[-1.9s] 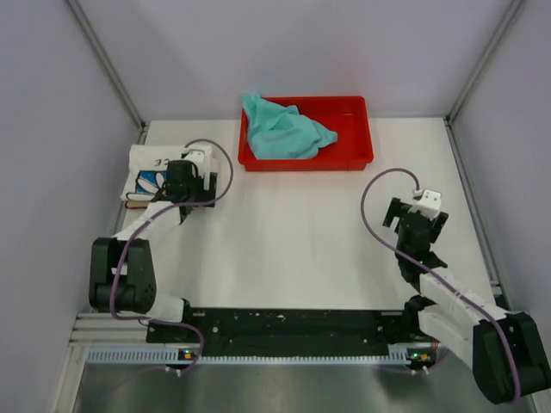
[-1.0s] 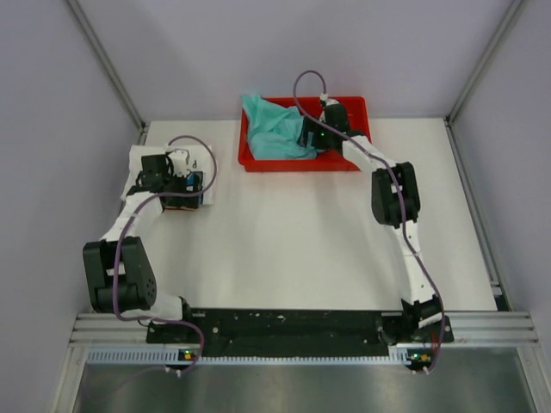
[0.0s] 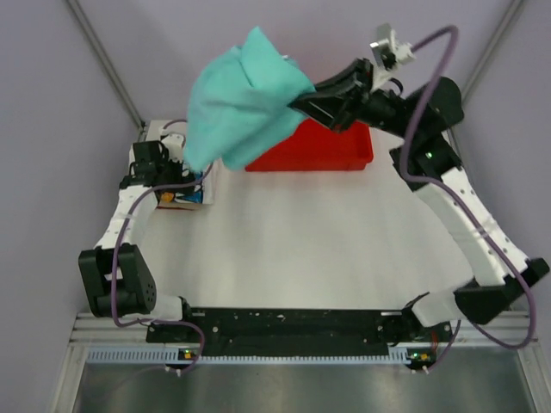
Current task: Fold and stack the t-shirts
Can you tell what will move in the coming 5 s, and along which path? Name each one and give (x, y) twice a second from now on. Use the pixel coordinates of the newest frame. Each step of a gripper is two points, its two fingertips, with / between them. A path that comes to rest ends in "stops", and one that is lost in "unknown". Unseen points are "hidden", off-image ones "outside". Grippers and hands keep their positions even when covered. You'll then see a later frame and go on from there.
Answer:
teal t-shirt: (243, 101) (283, 186) (308, 237) (307, 238) (302, 236) (288, 229) (288, 225) (291, 224) (270, 218) (237, 211) (258, 221)
robot's left gripper: (167, 180)/(195, 186) (167, 179)/(194, 185) (167, 178)/(195, 185) (167, 178)/(195, 185) (164, 176)/(192, 183) (162, 162)/(191, 172) (243, 214)/(251, 236) (237, 244)/(239, 249) (197, 161)/(197, 161) (202, 182)/(202, 182) (251, 172)/(251, 172)
robot's right gripper: (284, 96)/(284, 95) (304, 201)/(321, 192) (299, 241)/(314, 223) (307, 282)/(311, 277) (263, 254)/(263, 254) (315, 176)/(315, 175) (360, 224)/(361, 224) (362, 218)/(363, 218) (387, 134)/(388, 134) (380, 151)/(382, 151) (346, 203)/(368, 204)

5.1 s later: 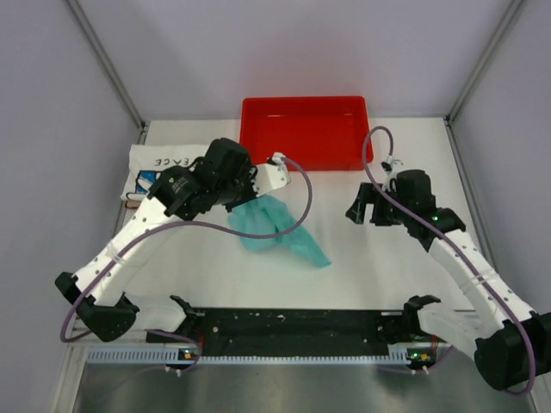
teal t-shirt: (271, 225) (275, 236) (278, 235) (297, 234) (322, 205) (352, 165) (365, 190) (357, 200) (358, 200) (359, 198) (360, 191)
robot's left gripper: (244, 190)/(244, 190) (225, 247)/(225, 247) (224, 249)/(224, 249) (244, 239)/(247, 252) (265, 224)/(270, 241) (279, 175)/(288, 196) (323, 221)/(327, 236) (336, 226)/(342, 238) (331, 225)/(334, 231) (325, 228)/(325, 228) (286, 183)/(286, 183)
robot's right gripper: (346, 213)/(371, 214) (321, 253)/(346, 245) (316, 245)/(317, 245) (351, 232)/(351, 232) (354, 180)/(355, 180) (358, 78)/(359, 78) (398, 136)/(398, 136) (404, 155)/(404, 155) (407, 154)/(408, 155) (413, 154)/(414, 154) (414, 134)/(415, 135)

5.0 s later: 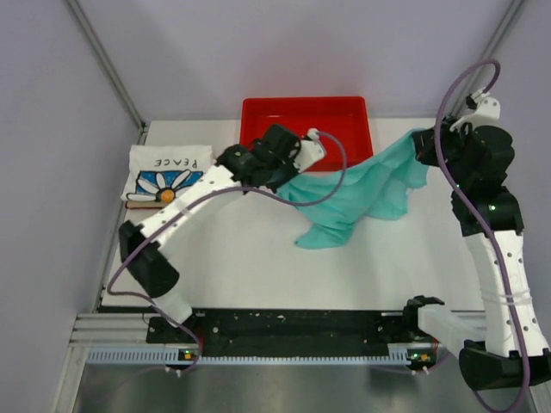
teal t-shirt: (360, 191) (333, 193) (319, 221) (292, 246) (296, 252) (299, 243) (296, 253) (294, 254) (294, 256) (294, 254) (294, 248)
robot's left gripper: (280, 179)/(280, 179) (190, 147)/(190, 147) (155, 171)/(155, 171) (144, 185)/(144, 185) (212, 181)/(212, 181) (224, 186)/(224, 186) (220, 212)/(220, 212) (218, 218)/(218, 218) (215, 229)/(215, 237) (218, 217)/(218, 220) (214, 211)/(215, 213)
robot's right gripper: (414, 132)/(415, 132) (430, 146)/(431, 145) (435, 160)/(436, 160) (443, 197)/(444, 197) (371, 167)/(372, 167) (366, 178)/(367, 178) (362, 219)/(363, 220) (363, 226)/(364, 226) (358, 238)/(371, 244) (367, 220)/(369, 221) (371, 209)/(371, 210)

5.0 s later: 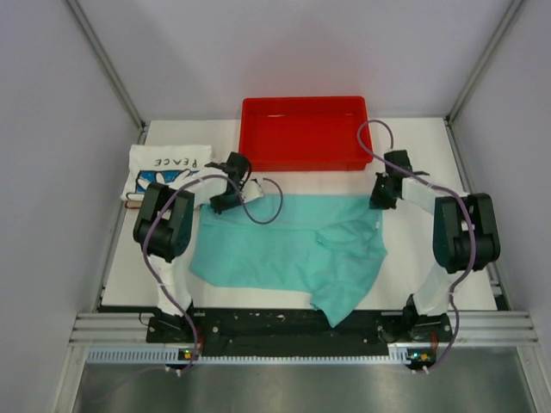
teal t-shirt: (294, 248) (294, 247) (294, 247) (295, 246) (295, 239) (294, 230) (294, 227) stops
robot's left gripper: (215, 208)/(216, 212) (210, 197)/(215, 208) (199, 271)/(204, 285) (207, 263)/(212, 275) (211, 272)/(211, 272) (219, 234)/(219, 234) (215, 209)/(219, 217) (212, 233)/(212, 241) (210, 229)/(210, 235) (212, 223)/(212, 232) (210, 230)/(211, 238)
robot's right gripper: (371, 206)/(372, 207) (335, 215)/(356, 212) (318, 312)/(341, 302) (330, 319)/(345, 312) (343, 286)/(344, 285) (356, 245)/(357, 245) (355, 238)/(356, 237) (354, 237)/(355, 237) (357, 236)/(358, 236) stops

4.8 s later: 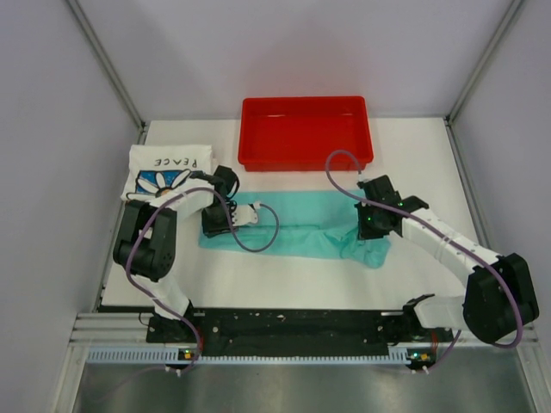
teal t-shirt: (294, 226) (294, 223) (294, 221) (294, 221) (294, 221) (294, 221) (296, 220) (314, 233) stops
robot's left gripper: (211, 229)/(211, 237) (210, 234)/(210, 234) (203, 229)/(203, 229) (201, 215)/(204, 219) (199, 199)/(204, 205) (201, 235)/(205, 244) (202, 238)/(202, 238) (220, 274)/(221, 281) (222, 239)/(225, 245) (212, 234)/(217, 238) (208, 235)/(213, 239)
robot's right gripper: (360, 237)/(361, 237) (362, 234)/(363, 234) (362, 221)/(363, 220) (358, 209)/(365, 206) (374, 195)/(397, 195) (373, 245)/(392, 254) (389, 248)/(389, 249) (410, 233)/(413, 236) (416, 191)/(424, 195) (364, 218)/(364, 218) (328, 199)/(328, 199)

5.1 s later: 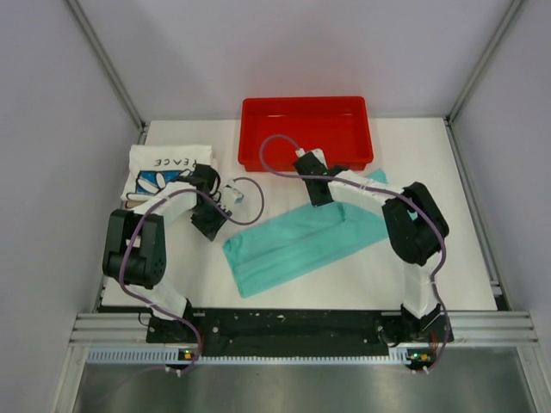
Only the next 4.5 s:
teal t-shirt: (316, 236) (316, 236) (316, 231) (328, 240) (328, 240) (328, 240) (329, 239) (337, 232) (353, 218) (360, 215)
robot's left gripper: (208, 235)/(213, 240) (227, 224)/(231, 228) (232, 251)/(233, 254) (246, 264)/(246, 270) (243, 257)/(239, 269) (255, 267)/(239, 291) (251, 277)/(245, 286) (263, 265)/(263, 265) (304, 217)/(304, 217) (328, 208)/(328, 208)
robot's right gripper: (324, 200)/(325, 199) (397, 215)/(398, 215) (408, 210)/(408, 211) (424, 183)/(430, 186) (318, 259)/(330, 229) (300, 326)/(295, 304) (285, 321)/(283, 310) (296, 299)/(296, 298) (346, 243)/(346, 243) (378, 235)/(379, 235)

